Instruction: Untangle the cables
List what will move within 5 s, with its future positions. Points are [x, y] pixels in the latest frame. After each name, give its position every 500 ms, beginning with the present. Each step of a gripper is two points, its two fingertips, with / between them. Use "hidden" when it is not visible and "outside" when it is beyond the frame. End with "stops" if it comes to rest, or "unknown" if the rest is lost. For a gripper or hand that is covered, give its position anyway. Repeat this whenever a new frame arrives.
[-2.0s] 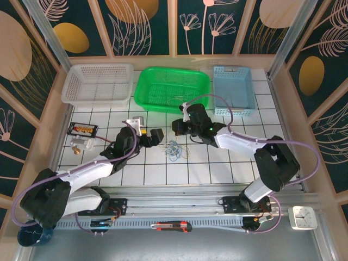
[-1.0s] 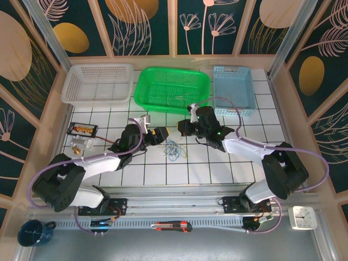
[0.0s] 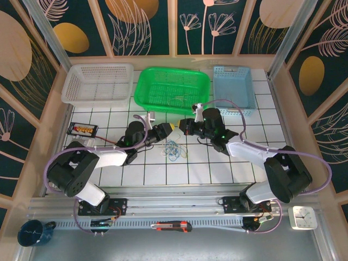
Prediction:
tangled blue and white cable bundle: [173, 150] [173, 150] [173, 150] [173, 150] [173, 150] [173, 150] [173, 150] [173, 150] [175, 146] [188, 132] [187, 137]
thin yellow cable: [180, 144] [180, 144] [180, 145] [181, 147] [182, 150] [182, 151] [182, 151] [182, 150] [185, 143] [192, 136] [191, 142]
thin yellow cable: [175, 150] [175, 150] [175, 150] [175, 150] [175, 150] [175, 150] [175, 150] [175, 150] [178, 145] [189, 133] [189, 140]
robot's left gripper: [170, 128]/[173, 126] [170, 129]/[174, 126] [171, 129]/[174, 127] [172, 126]/[172, 126] [174, 116]/[174, 116] [173, 118]/[173, 118] [166, 123]/[172, 121] [163, 123]/[173, 119] stops
robot's right gripper: [179, 123]/[179, 123] [179, 123]/[179, 123] [179, 123]/[179, 123] [180, 125]/[180, 125] [180, 131]/[185, 131] [185, 128]/[189, 128] [184, 148]/[191, 146] [185, 157]/[191, 155] [189, 141]/[189, 141] [188, 136]/[188, 136] [189, 148]/[193, 148]

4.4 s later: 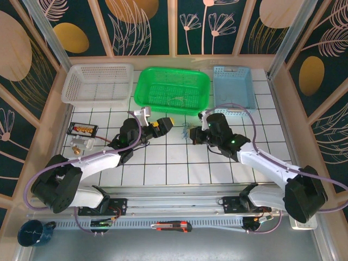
tangled blue and white cable bundle: [188, 131] [187, 136] [187, 141] stops
thin yellow cable: [192, 134] [191, 141] [190, 147] [190, 151] [190, 151] [190, 151] [190, 151] [190, 151] [190, 151] [189, 150] [188, 141]
thin yellow cable: [189, 132] [189, 138] [188, 145] [188, 148] [188, 148] [188, 148] [188, 148] [188, 148] [188, 148] [188, 148] [188, 145]
robot's right gripper: [190, 132]/[190, 132] [188, 145]/[190, 145] [190, 148]/[198, 148] [197, 154]/[202, 155] [196, 154]/[202, 155] [194, 152]/[199, 153] [193, 153]/[199, 154] [193, 155]/[199, 156] [195, 154]/[199, 155] [197, 152]/[197, 152] [196, 127]/[196, 127]

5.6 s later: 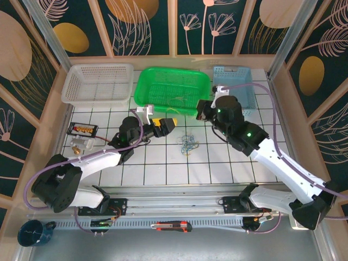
tangled blue and white cable bundle: [189, 144] [189, 144] [189, 144] [189, 144] [189, 144] [189, 144] [189, 144] [188, 144] [185, 143] [179, 144] [175, 146]
thin yellow cable: [178, 111] [229, 87] [227, 96] stops
thin yellow cable: [189, 148] [189, 148] [189, 148] [189, 148] [189, 148] hidden hidden [189, 147] [186, 144] [179, 143] [174, 144]
robot's left gripper: [165, 119]/[175, 120] [164, 118]/[174, 118] [162, 118]/[173, 118] [160, 122]/[171, 120] [153, 127]/[166, 124] [152, 128]/[165, 125] [152, 128]/[165, 125] [152, 129]/[165, 125] [151, 129]/[164, 126] [151, 130]/[163, 128] [151, 131]/[163, 129]
robot's right gripper: [200, 102]/[200, 102] [243, 82]/[243, 82] [239, 82]/[246, 87] [225, 79]/[232, 83] [191, 130]/[198, 131] [182, 146]/[190, 147] [182, 147]/[189, 147] [184, 144]/[187, 145] [185, 138]/[185, 138] [172, 133]/[172, 133] [177, 135]/[177, 135]

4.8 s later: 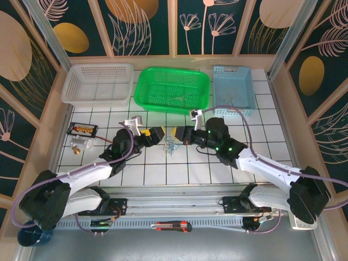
tangled blue and white cable bundle: [171, 146] [178, 146] [179, 146] [179, 145] [178, 144] [177, 142] [175, 143] [173, 143] [172, 144] [172, 145] [172, 146]
thin yellow cable: [171, 144] [177, 144] [177, 143] [177, 141] [177, 138] [177, 135] [177, 133] [176, 130] [176, 127] [173, 116] [170, 106]
robot's left gripper: [151, 130]/[163, 128] [155, 132]/[164, 132] [166, 139]/[171, 140] [171, 137]/[175, 138] [174, 137]/[176, 137] [174, 135]/[174, 135] [173, 134]/[173, 134] [173, 134]/[173, 134] [174, 126]/[174, 126] [172, 107]/[172, 107] [168, 101]/[168, 101]
robot's right gripper: [173, 130]/[173, 130] [177, 135]/[177, 135] [176, 134]/[176, 134] [175, 131]/[175, 131] [175, 131]/[175, 131] [182, 126]/[185, 127] [183, 134]/[191, 133] [173, 136]/[181, 133] [173, 132]/[174, 132] [173, 139]/[175, 138] [172, 142]/[177, 141]

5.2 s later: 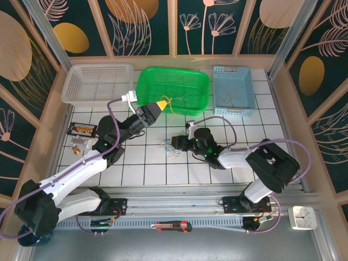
thin yellow cable: [171, 107] [166, 107] [165, 107] [165, 107] [165, 108] [168, 109] [177, 108] [207, 99] [231, 92] [233, 95] [234, 95]
robot's left gripper: [165, 102]/[165, 102] [163, 103]/[163, 103] [163, 103]/[163, 103] [163, 103]/[163, 103] [161, 102]/[161, 102] [160, 101]/[160, 101] [160, 103]/[160, 103] [158, 113]/[161, 110] [155, 118]/[161, 115] [153, 121]/[162, 118] [146, 122]/[157, 117]
robot's right gripper: [172, 138]/[178, 137] [174, 134]/[181, 132] [171, 129]/[178, 126] [165, 123]/[170, 121] [164, 119]/[164, 119] [175, 130]/[175, 130] [185, 116]/[185, 116] [217, 78]/[217, 78] [243, 78]/[243, 78] [239, 80]/[244, 84] [212, 90]/[218, 93]

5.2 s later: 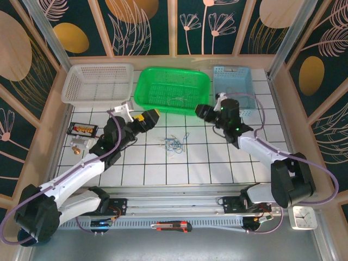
tangled blue and white cable bundle: [174, 145] [174, 145] [174, 145] [174, 145] [174, 145] [174, 145] [174, 145] [174, 145] [172, 144] [167, 136] [164, 129]
robot's left gripper: [144, 115]/[157, 111] [148, 107]/[164, 105] [151, 128]/[165, 126] [150, 139]/[162, 135] [153, 138]/[162, 134] [154, 139]/[163, 136] [156, 142]/[164, 139] [158, 141]/[165, 138] [160, 138]/[160, 138] [161, 124]/[161, 124] [163, 115]/[163, 115]
robot's right gripper: [197, 107]/[204, 110] [190, 134]/[196, 136] [185, 136]/[192, 138] [183, 136]/[189, 138] [183, 136]/[189, 137] [179, 134]/[185, 135] [176, 134]/[180, 134] [175, 135]/[179, 136] [174, 137]/[178, 138] [175, 144]/[179, 145] [175, 144]/[180, 145]

